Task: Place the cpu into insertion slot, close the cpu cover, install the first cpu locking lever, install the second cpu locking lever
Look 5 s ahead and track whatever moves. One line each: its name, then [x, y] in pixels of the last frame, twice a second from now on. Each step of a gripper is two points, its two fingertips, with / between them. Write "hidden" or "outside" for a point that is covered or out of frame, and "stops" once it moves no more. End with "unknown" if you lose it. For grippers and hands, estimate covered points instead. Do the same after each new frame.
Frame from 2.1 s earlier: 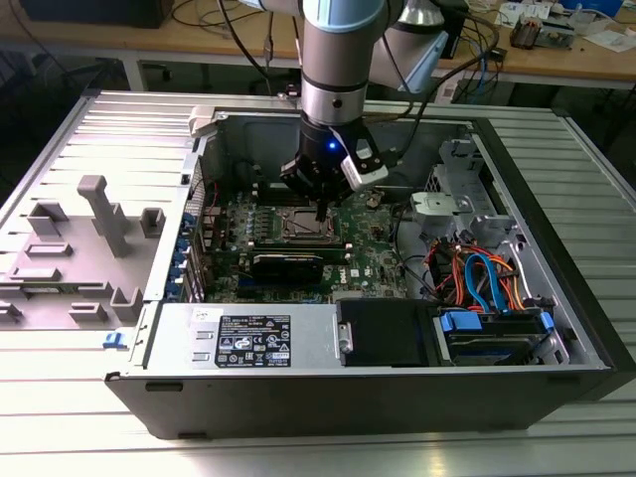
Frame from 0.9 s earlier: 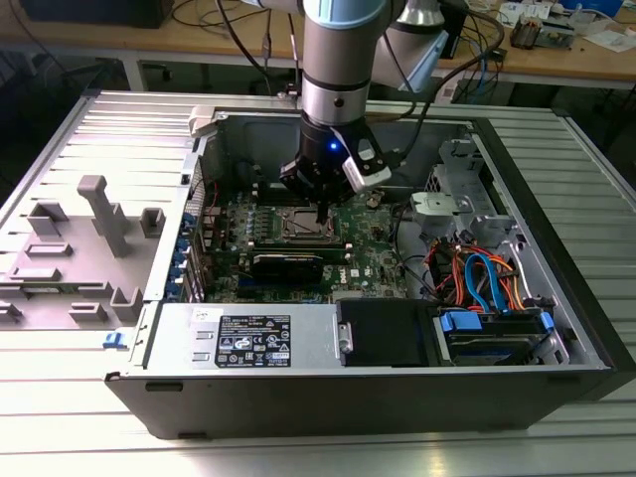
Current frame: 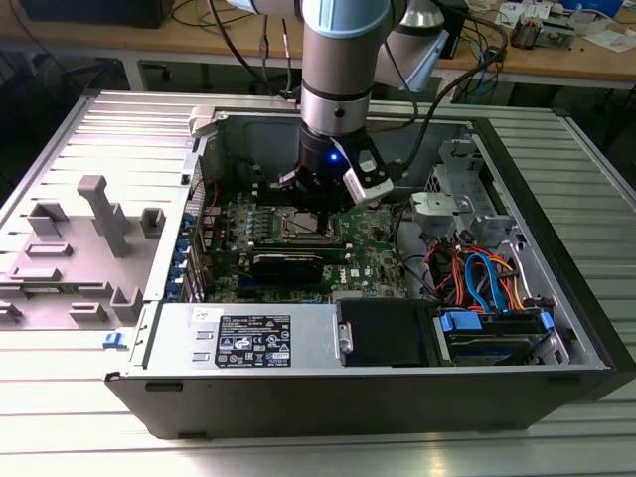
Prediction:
gripper: [321, 227]/[321, 227] [315, 228]/[315, 228] [315, 228]/[315, 228] [315, 228]/[315, 228] [314, 228]/[314, 228] [307, 227]/[307, 227] [297, 227]/[297, 227] [290, 228]/[290, 228] [287, 231]/[287, 231] stops

